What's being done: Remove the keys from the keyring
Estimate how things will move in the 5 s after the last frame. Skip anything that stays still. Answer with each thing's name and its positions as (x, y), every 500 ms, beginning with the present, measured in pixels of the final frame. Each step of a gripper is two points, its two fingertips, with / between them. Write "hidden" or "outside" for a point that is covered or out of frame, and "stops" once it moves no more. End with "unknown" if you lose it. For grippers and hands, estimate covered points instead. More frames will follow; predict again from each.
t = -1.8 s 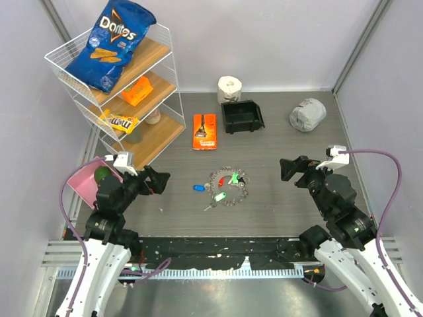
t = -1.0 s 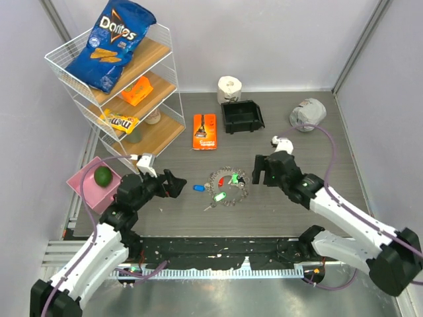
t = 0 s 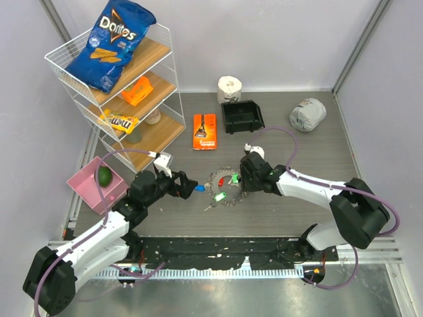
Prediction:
large metal keyring with tagged keys: (228, 186) (227, 184) (226, 183) (227, 181) (228, 179) (236, 176) (233, 162) (233, 150) (229, 150) (228, 154) (228, 157)
robot's left gripper: (179, 174)/(196, 181) (183, 176)/(198, 184) (191, 177)/(204, 186) (197, 180)/(206, 187) (205, 182)/(214, 190) (207, 185)/(216, 194) (204, 181)/(214, 193) (198, 170)/(211, 184) (202, 163)/(215, 178) (213, 162)/(222, 177) (221, 168)/(226, 180)
robot's right gripper: (244, 187)/(252, 186) (245, 185)/(246, 185) (242, 174)/(242, 174) (242, 172)/(242, 172) (245, 172)/(246, 172) (243, 161)/(244, 161) (240, 148)/(241, 148) (237, 135)/(238, 134) stops

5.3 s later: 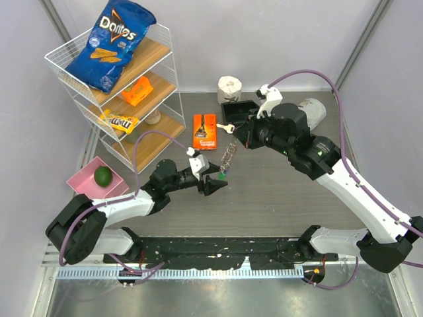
large metal keyring with tagged keys: (228, 157) (232, 156) (236, 162) (231, 182) (223, 194) (214, 194) (206, 194) (205, 197) (209, 202) (203, 202) (198, 204)
robot's left gripper: (223, 170)/(227, 182) (230, 175)/(230, 175) (221, 177)/(221, 177) (208, 179)/(208, 179) (207, 185)/(207, 185) (204, 189)/(204, 189) (203, 189)/(203, 189) (201, 188)/(201, 188) (200, 190)/(200, 190) (200, 194)/(200, 194) (200, 195)/(200, 195)
robot's right gripper: (236, 133)/(236, 133) (234, 134)/(235, 133) (250, 144)/(251, 144) (250, 167)/(262, 165) (230, 186)/(238, 171) (220, 190)/(222, 176) (215, 192)/(216, 183) (213, 193)/(213, 185) (210, 193)/(211, 186) (208, 194)/(208, 188) (205, 200)/(205, 197)

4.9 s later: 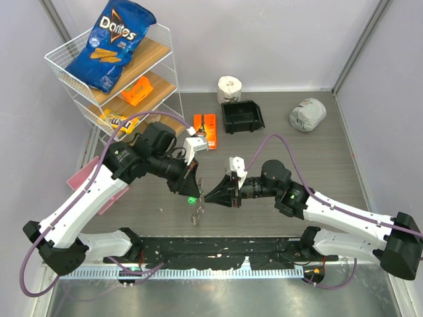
large metal keyring with tagged keys: (198, 203) (199, 208) (200, 213) (195, 216) (194, 214) (194, 213) (195, 211) (201, 201) (201, 191) (196, 195) (196, 193)
robot's left gripper: (200, 195)/(200, 195) (200, 195)/(200, 195) (199, 196)/(199, 196) (199, 196)/(199, 196) (199, 197)/(199, 197) (196, 198)/(196, 198) (193, 195)/(193, 195) (192, 187)/(192, 187) (193, 179)/(193, 179) (193, 180)/(193, 180) (193, 185)/(193, 185)
robot's right gripper: (205, 199)/(205, 197) (205, 201)/(205, 197) (209, 202)/(209, 193) (204, 202)/(204, 194) (202, 200)/(202, 200) (197, 206)/(196, 197) (212, 194)/(213, 180) (222, 172)/(227, 163) (211, 193)/(211, 193) (207, 196)/(207, 194) (221, 170)/(223, 167)

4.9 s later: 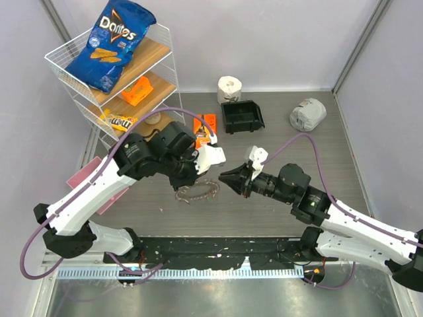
large metal keyring with tagged keys: (197, 191) (194, 199) (200, 198) (203, 197) (200, 204) (197, 207) (202, 202) (204, 202) (205, 204) stops
robot's left gripper: (193, 183)/(193, 183) (192, 187)/(192, 187) (194, 181)/(194, 181) (198, 189)/(198, 189) (198, 192)/(198, 192) (199, 191)/(199, 191) (200, 186)/(200, 186) (200, 185)/(200, 185) (204, 187)/(204, 187) stops
robot's right gripper: (220, 177)/(222, 174) (212, 178)/(213, 176) (208, 190)/(209, 189) (208, 190)/(210, 185) (207, 192)/(209, 183) (206, 196)/(207, 188) (207, 198)/(207, 192) (208, 199)/(208, 193) (210, 201)/(210, 192) (212, 189)/(213, 180) (210, 188)/(212, 179)

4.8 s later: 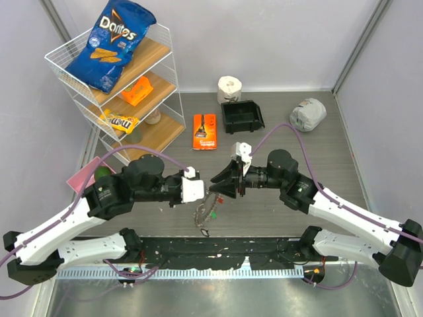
large metal keyring with tagged keys: (207, 208) (205, 205) (204, 204) (206, 208) (209, 206) (211, 207) (214, 207) (216, 207) (214, 211) (213, 214) (212, 216)
robot's left gripper: (204, 191)/(204, 191) (200, 185)/(200, 185) (200, 187)/(200, 187) (202, 191)/(202, 191) (203, 191)/(203, 191) (201, 195)/(201, 195) (204, 197)/(204, 197) (207, 198)/(207, 198) (205, 201)/(205, 201) stops
robot's right gripper: (210, 188)/(211, 180) (214, 185)/(216, 175) (212, 190)/(213, 180) (207, 193)/(207, 185) (207, 192)/(207, 191) (211, 192)/(211, 192) (214, 188)/(214, 188) (217, 187)/(218, 185) (217, 195)/(218, 186) (214, 201)/(213, 193) (208, 202)/(208, 200)

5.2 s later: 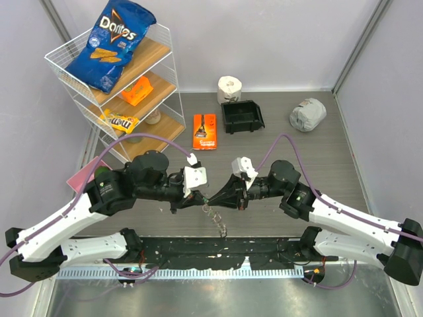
large metal keyring with tagged keys: (213, 214) (214, 215) (216, 212) (224, 208) (224, 205) (225, 203) (224, 205) (223, 208) (222, 211) stops
robot's left gripper: (205, 202)/(205, 202) (204, 201)/(204, 201) (207, 200)/(207, 200) (211, 201)/(211, 201) (212, 201)/(212, 201) (215, 199)/(215, 199) (214, 196)/(214, 196) (212, 195)/(212, 195) (212, 196)/(212, 196) (212, 197)/(212, 197) (213, 200)/(213, 200)
robot's right gripper: (208, 201)/(208, 200) (212, 200)/(212, 199) (218, 195)/(218, 194) (219, 191)/(219, 190) (220, 189)/(220, 188) (224, 186)/(224, 186) (224, 187)/(224, 186) (223, 191)/(223, 191) (218, 196)/(218, 195) stops

